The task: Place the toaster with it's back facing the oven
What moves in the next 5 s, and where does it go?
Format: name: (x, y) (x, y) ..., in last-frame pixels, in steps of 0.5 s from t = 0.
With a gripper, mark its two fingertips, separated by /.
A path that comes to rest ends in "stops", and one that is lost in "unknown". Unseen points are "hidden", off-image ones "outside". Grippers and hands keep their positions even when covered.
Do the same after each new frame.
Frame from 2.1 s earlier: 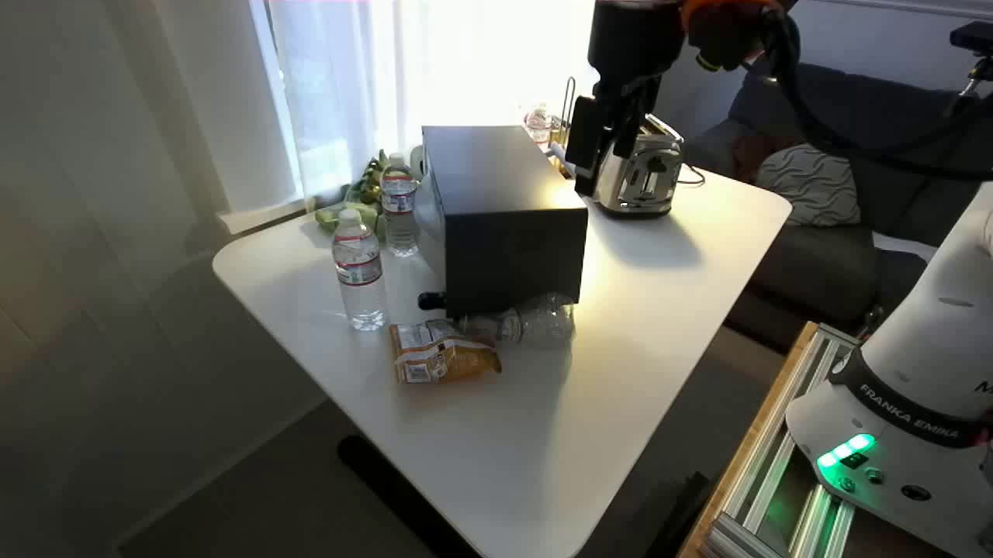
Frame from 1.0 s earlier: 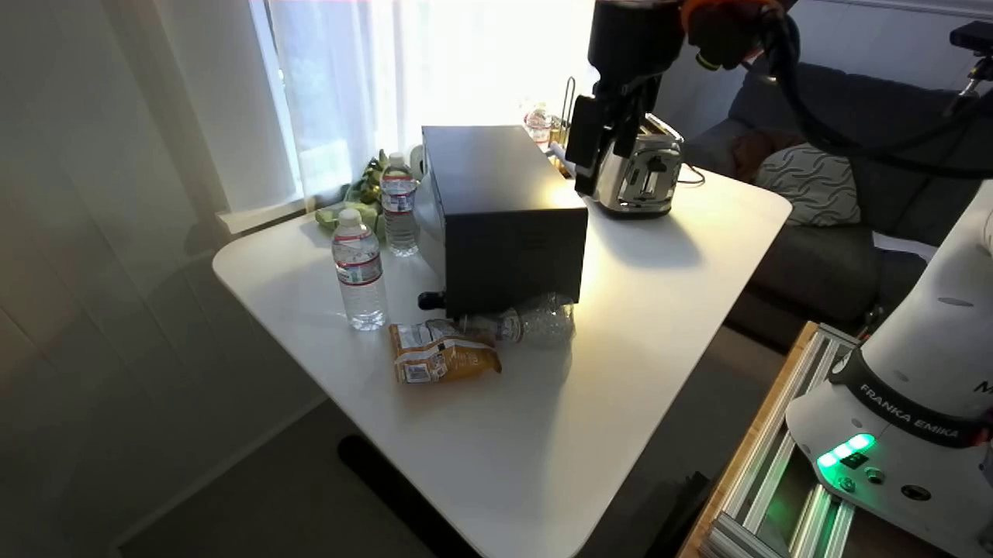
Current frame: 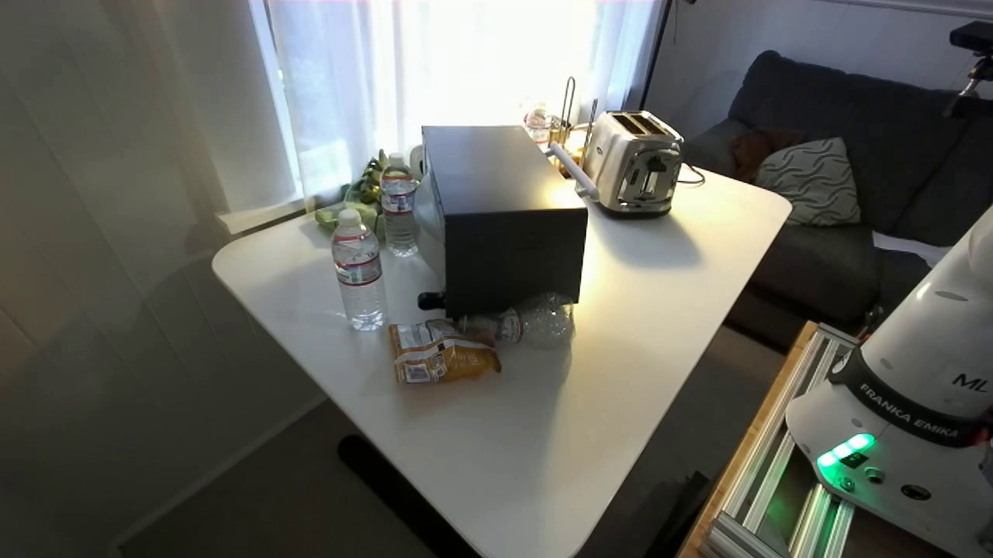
gripper: outside (742, 17)/(695, 12) (749, 63)/(705, 65) (745, 74)/(702, 76) (731, 80)/(689, 79) (713, 100)/(675, 98) (710, 113)/(673, 110) (709, 123)/(672, 121) (698, 132)/(663, 128) (694, 136)/(659, 132) (682, 141)/(660, 139)

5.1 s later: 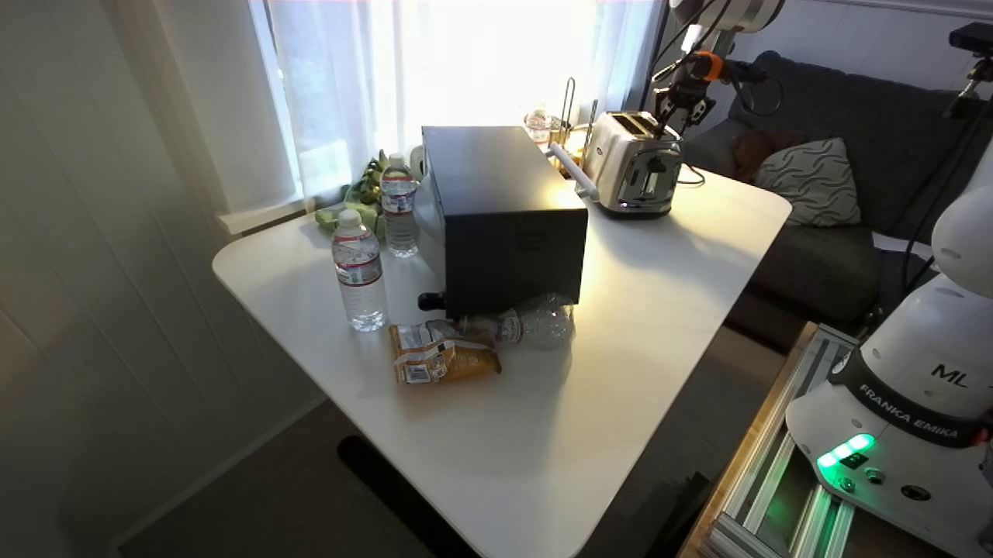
silver toaster: (633, 164) (632, 164) (647, 169) (663, 174) (669, 180) (669, 188) (661, 190) (654, 194) (652, 200) (650, 207) (647, 214)
gripper: (677, 141)/(660, 139) (676, 141)/(660, 139) (681, 139)/(665, 138) (708, 136)/(694, 137) (708, 143)/(696, 145) (711, 149)/(700, 152) (697, 151)/(692, 155) (677, 150)/(677, 155) (662, 152)/(666, 158) (649, 156)/(658, 162) (640, 160)/(652, 166)

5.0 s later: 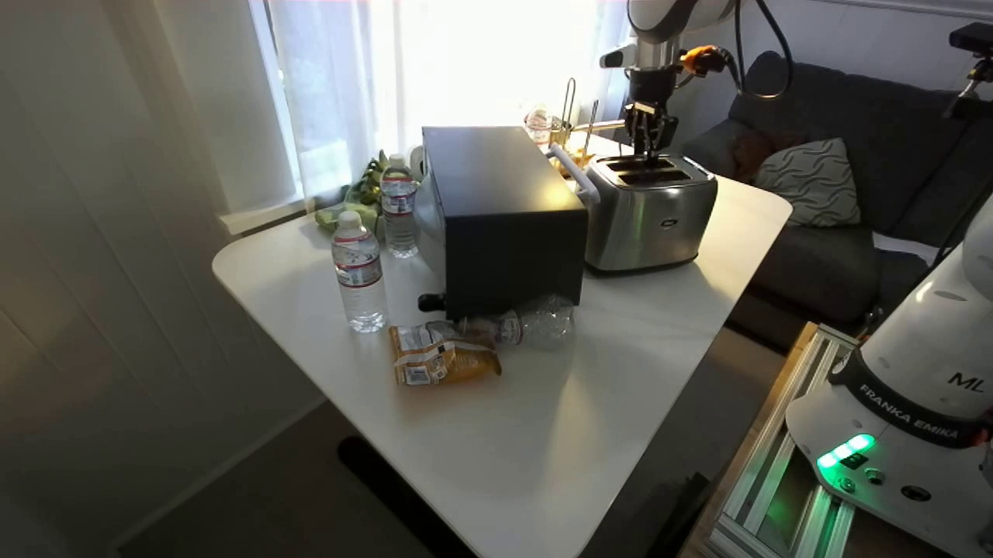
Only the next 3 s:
gripper: (640, 160)/(652, 166) (635, 169)/(660, 177) (642, 178)/(673, 184) (629, 173)/(658, 180) (617, 156)/(643, 167) (642, 112)/(657, 125) (726, 37)/(726, 52)

